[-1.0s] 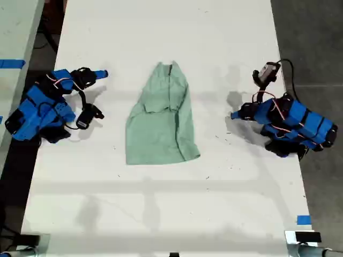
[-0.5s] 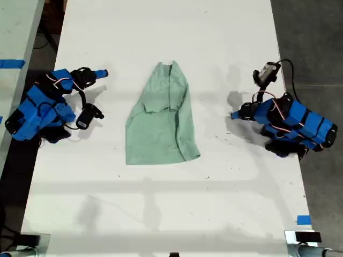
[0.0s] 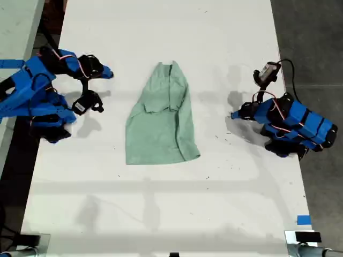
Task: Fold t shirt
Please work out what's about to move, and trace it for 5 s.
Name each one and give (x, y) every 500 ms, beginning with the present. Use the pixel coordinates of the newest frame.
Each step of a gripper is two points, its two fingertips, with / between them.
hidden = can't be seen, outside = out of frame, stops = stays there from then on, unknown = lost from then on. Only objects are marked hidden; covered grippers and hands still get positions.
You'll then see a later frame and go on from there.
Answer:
robot's left gripper: (114, 73)/(114, 73) (122, 134)/(134, 134) (132, 144)/(139, 143) (125, 138)/(125, 138) (156, 140)/(156, 140) (163, 138)/(173, 140) (147, 88)/(152, 87) (113, 68)/(113, 68) (109, 80)/(109, 80) stops

